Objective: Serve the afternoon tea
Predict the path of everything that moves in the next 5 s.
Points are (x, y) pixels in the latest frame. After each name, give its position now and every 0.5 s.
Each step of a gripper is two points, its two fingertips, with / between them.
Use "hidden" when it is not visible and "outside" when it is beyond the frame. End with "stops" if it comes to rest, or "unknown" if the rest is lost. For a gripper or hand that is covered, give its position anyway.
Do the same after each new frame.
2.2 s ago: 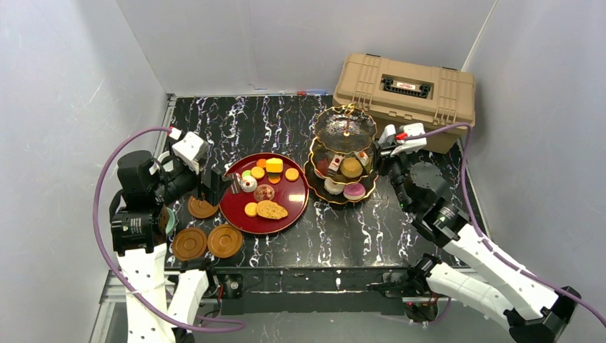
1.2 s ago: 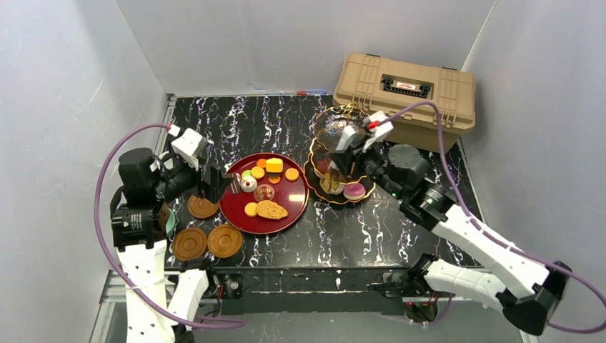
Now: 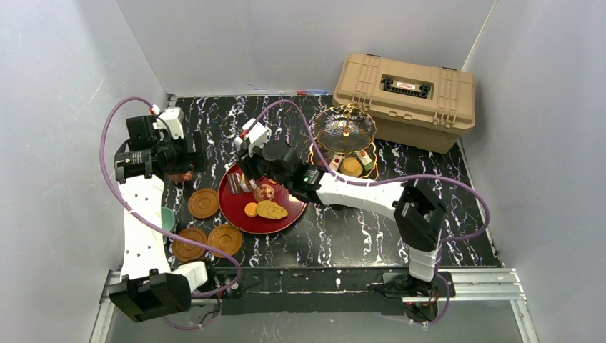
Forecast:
metal serving tongs: (245, 166) (241, 169) (241, 169) (241, 169) (241, 171) (243, 167) (253, 142) (312, 116) (325, 115) (335, 114) (344, 112)
white cake with cherry: (248, 184) (249, 185) (249, 185) (249, 185) (249, 185) (250, 182) (256, 162) (308, 141) (321, 141) (332, 141) (341, 140)
robot's right gripper: (237, 162)/(244, 155) (231, 166)/(241, 156) (227, 163)/(236, 154) (227, 162)/(236, 153) (228, 165)/(238, 156) (230, 164)/(239, 156) (244, 136)/(255, 127) (303, 108)/(317, 101) (324, 107)/(338, 102) (335, 101)/(350, 97) (333, 103)/(352, 98)

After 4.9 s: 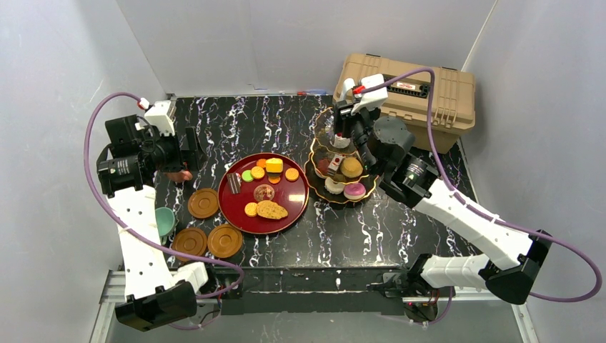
metal serving tongs: (344, 113) (346, 109) (356, 93) (304, 94) (266, 136) (244, 159) (239, 164) (232, 165) (230, 162) (229, 163) (247, 156)
robot's right gripper: (334, 102)/(352, 98) (337, 100)/(354, 95) (345, 85)/(361, 80) (286, 88)/(297, 80) (244, 148)/(253, 141) (237, 159)/(245, 154) (231, 164)/(241, 157) (224, 162)/(234, 156) (219, 156)/(231, 149) (220, 154)/(230, 148) (220, 150)/(230, 143)

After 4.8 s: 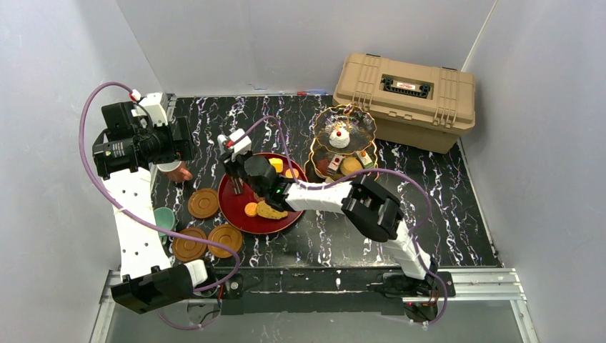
metal serving tongs: (230, 164) (282, 139) (324, 120) (318, 124) (312, 129) (306, 133) (300, 137) (294, 142) (288, 146) (283, 150) (277, 154)
robot's left gripper: (165, 153)/(197, 150) (166, 153)/(197, 149) (168, 152)/(199, 148) (168, 152)/(199, 148) (168, 151)/(199, 147) (168, 151)/(199, 147) (169, 151)/(200, 147) (170, 151)/(200, 147) (172, 151)/(202, 147) (173, 153)/(203, 149) (181, 161)/(209, 157)
robot's right gripper: (220, 155)/(230, 149) (239, 133)/(249, 122) (315, 117)/(328, 105) (342, 112)/(356, 102) (344, 93)/(358, 85) (341, 90)/(355, 82) (342, 91)/(357, 83) (366, 73)/(376, 68) (321, 83)/(329, 77) (262, 165)/(266, 160) (247, 169)/(252, 164)

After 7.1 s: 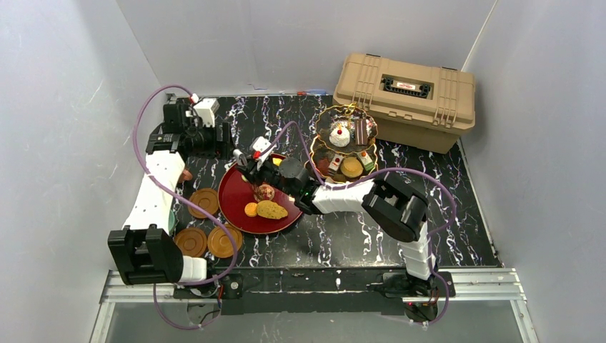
metal serving tongs: (252, 172) (255, 174) (258, 176) (260, 180) (262, 186) (264, 191) (265, 192) (267, 191) (268, 186) (275, 167) (306, 148)
golden oblong pastry: (272, 210) (272, 210) (272, 210) (272, 210) (272, 210) (272, 211) (272, 211) (275, 210) (278, 202) (275, 173) hidden
robot's left gripper: (215, 151)/(237, 153) (224, 154)/(245, 157) (224, 155)/(245, 158) (212, 147)/(237, 150) (205, 150)/(231, 153) (205, 151)/(231, 154) (201, 150)/(227, 152) stops
robot's right gripper: (235, 166)/(240, 160) (237, 172)/(245, 161) (241, 174)/(247, 165) (244, 165)/(250, 157) (251, 176)/(256, 167) (251, 189)/(255, 179) (250, 197)/(255, 186) (251, 196)/(254, 189) (254, 190)/(257, 183) (259, 167)/(263, 159) (286, 136)/(292, 129)

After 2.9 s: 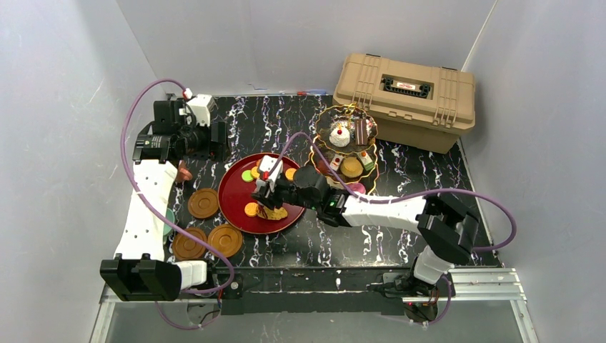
metal serving tongs: (265, 192) (266, 191) (267, 189) (273, 173) (296, 154) (313, 147) (315, 150) (313, 150) (306, 148) (279, 160) (263, 167)
golden oblong pastry: (272, 211) (274, 210) (277, 206) (276, 182) hidden hidden hidden hidden hidden hidden (321, 150)
robot's left gripper: (204, 149)/(230, 153) (200, 149)/(226, 152) (199, 149)/(226, 152) (199, 149)/(225, 152) (198, 148)/(225, 151) (198, 148)/(224, 150) (197, 148)/(224, 150) (197, 148)/(224, 151) (196, 146)/(223, 149) (194, 147)/(221, 148) (190, 147)/(217, 147)
robot's right gripper: (250, 195)/(254, 185) (250, 200)/(255, 188) (253, 192)/(257, 184) (257, 179)/(261, 172) (277, 141)/(283, 133) (292, 135)/(298, 128) (298, 137)/(304, 130) (297, 138)/(307, 129) (283, 142)/(291, 132) (250, 159)/(256, 151) (249, 150)/(259, 140)

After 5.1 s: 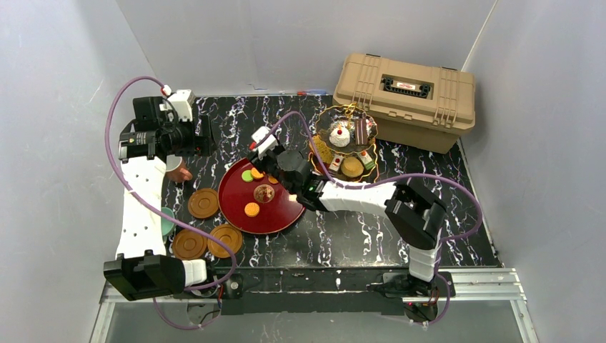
metal serving tongs: (263, 166) (268, 171) (272, 169) (266, 169) (253, 170) (246, 175) (246, 183) (244, 189) (245, 190) (251, 187) (257, 184)
robot's left gripper: (190, 147)/(217, 147) (189, 148)/(215, 148) (190, 148)/(216, 148) (192, 148)/(217, 149) (222, 175)/(239, 188) (223, 162)/(237, 176) (240, 177)/(241, 178) (246, 182)/(247, 182) stops
robot's right gripper: (250, 149)/(261, 139) (257, 140)/(265, 134) (256, 147)/(262, 142) (247, 156)/(252, 151) (238, 130)/(244, 127) (229, 132)/(236, 130) (228, 133)/(234, 130) (253, 102)/(272, 93) (257, 154)/(261, 136) (240, 186)/(241, 165) (238, 176)/(239, 171)

